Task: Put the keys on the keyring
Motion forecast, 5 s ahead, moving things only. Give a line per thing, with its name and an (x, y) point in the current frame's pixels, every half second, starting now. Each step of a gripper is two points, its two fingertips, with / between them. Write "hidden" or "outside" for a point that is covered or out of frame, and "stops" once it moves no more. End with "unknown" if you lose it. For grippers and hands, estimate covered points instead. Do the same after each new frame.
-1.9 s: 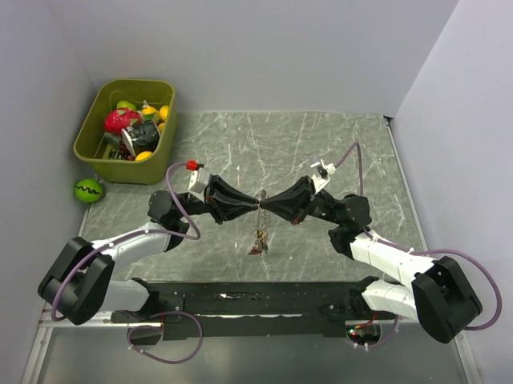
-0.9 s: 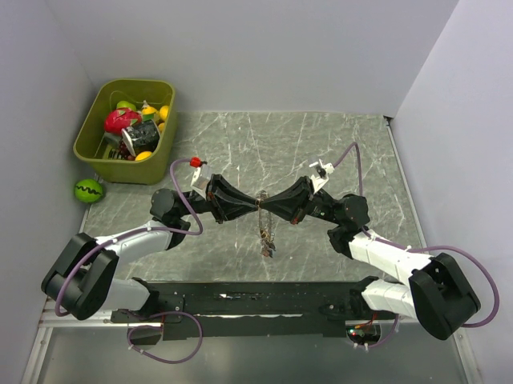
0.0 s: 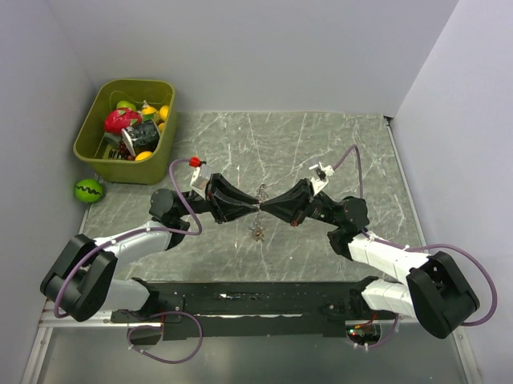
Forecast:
large metal keyring with keys: (260, 213) (262, 223) (257, 222) (257, 218) (244, 217) (225, 212) (200, 199) (173, 181) (165, 172) stops
robot's left gripper: (258, 202)/(258, 208) (259, 205)/(259, 205) (257, 205)/(257, 205) (254, 204)/(254, 204) (244, 206)/(244, 206) (220, 205)/(220, 205) (194, 185)/(194, 185) (161, 165)/(161, 165) (152, 149)/(152, 149) (156, 151)/(156, 151) (157, 154)/(157, 154)
robot's right gripper: (260, 204)/(260, 204) (260, 205)/(260, 205) (260, 208)/(260, 201) (266, 210)/(268, 192) (263, 196)/(271, 173) (246, 170)/(260, 159) (227, 170)/(244, 166) (204, 192)/(217, 183) (199, 203)/(210, 195) (195, 205)/(203, 199) (202, 207)/(206, 203)

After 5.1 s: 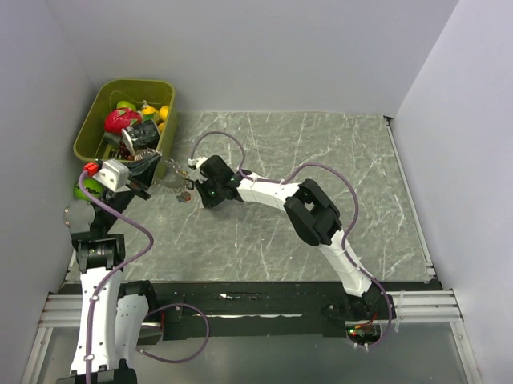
large metal keyring with keys: (164, 171) (175, 181) (192, 190) (224, 204) (237, 213) (237, 208) (241, 208) (243, 212) (242, 211) stops
key with blue tag: (207, 202) (226, 198) (244, 193) (250, 196) (250, 201) (248, 206) (242, 209) (241, 207) (243, 205) (248, 205) (252, 207)
robot's left gripper: (158, 154)/(158, 154) (165, 159)/(165, 159) (187, 175)/(187, 175) (224, 191)/(224, 191) (231, 198)/(231, 198) (236, 198)/(236, 198) (239, 195)/(239, 195) (240, 196)/(240, 196) (239, 197)/(239, 197) (238, 196)/(238, 196) (240, 201)/(240, 201)
robot's right gripper: (205, 205)/(208, 203) (223, 208)/(223, 208) (245, 183)/(245, 183) (251, 192)/(251, 192) (249, 193)/(249, 193) (245, 200)/(245, 200) (240, 202)/(240, 202) (243, 197)/(243, 197) (243, 194)/(243, 194) (244, 193)/(244, 193) (247, 202)/(251, 187)

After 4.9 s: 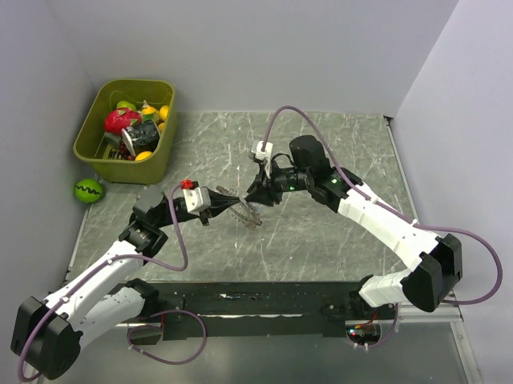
large metal keyring with keys: (240, 206) (244, 214) (247, 215) (248, 219) (247, 219) (245, 220) (245, 215) (246, 216) (247, 215) (249, 216) (252, 217)
robot's left gripper: (239, 200)/(239, 200) (241, 202)/(241, 202) (244, 204)/(244, 204) (244, 205)/(244, 205) (243, 205)/(243, 205) (243, 205)/(243, 205) (243, 203)/(243, 203) (243, 203)/(243, 203) (243, 196)/(244, 205) (246, 188)/(247, 201) (249, 198)/(249, 206)
robot's right gripper: (246, 199)/(247, 192) (257, 198)/(261, 173) (258, 204)/(260, 178) (257, 206)/(256, 187) (249, 209)/(248, 197) (244, 208)/(244, 203) (243, 203)/(243, 203) (243, 204)/(243, 204) (245, 206)/(245, 206) (248, 201)/(248, 201) (249, 201)/(249, 201)

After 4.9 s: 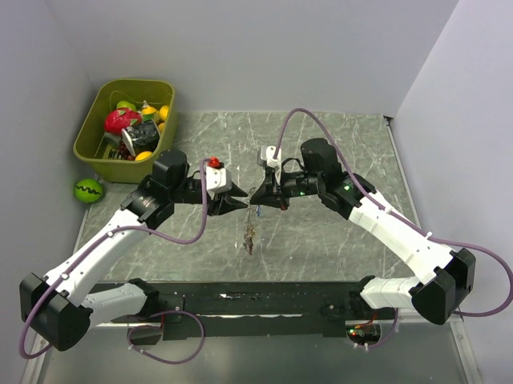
robot's right gripper: (249, 201)/(249, 201) (250, 201)/(250, 201) (250, 201)/(250, 201) (249, 200)/(249, 200) (249, 200)/(249, 199) (248, 203)/(251, 185) (262, 203)/(266, 182) (256, 210)/(256, 199) (256, 208)/(256, 202) (254, 203)/(254, 203) (255, 204)/(255, 204)

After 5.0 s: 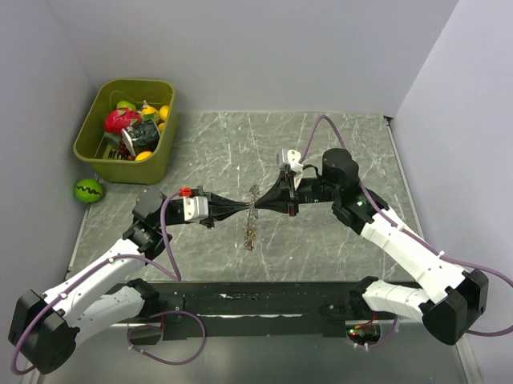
large metal keyring with keys: (252, 217) (251, 217) (251, 216) (251, 217) (256, 216) (282, 209) (310, 213) (311, 225) (306, 226) stops
key with blue tag: (256, 214) (255, 214) (254, 214) (255, 214) (257, 212) (264, 209) hidden (303, 221) (299, 223) (294, 222) (294, 222)
robot's left gripper: (249, 206)/(249, 206) (249, 207)/(249, 207) (249, 206)/(249, 206) (249, 206)/(249, 206) (254, 205)/(254, 205) (284, 191)/(284, 191) (301, 211)/(301, 211) (291, 221)/(291, 221) (286, 205)/(289, 228) (283, 201)/(285, 225) (273, 182)/(279, 209)
robot's right gripper: (255, 204)/(255, 204) (254, 203)/(254, 202) (261, 207)/(269, 178) (262, 207)/(271, 177) (262, 202)/(274, 175) (270, 197)/(287, 170) (278, 192)/(298, 167) (276, 192)/(295, 168) (274, 193)/(293, 168) (272, 194)/(291, 169) (269, 196)/(286, 172)

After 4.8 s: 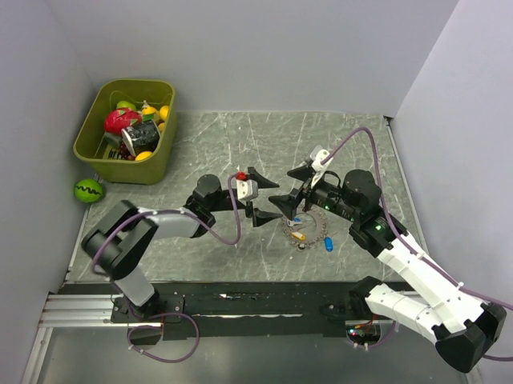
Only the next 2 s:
robot's left gripper: (279, 187)/(282, 215) (253, 178)/(267, 202) (213, 172)/(237, 186) (170, 175)/(198, 171) (162, 184)/(187, 172)
robot's right gripper: (269, 196)/(287, 172) (269, 194)/(286, 172) (273, 190)/(293, 171) (295, 180)/(319, 171) (337, 180)/(358, 188)

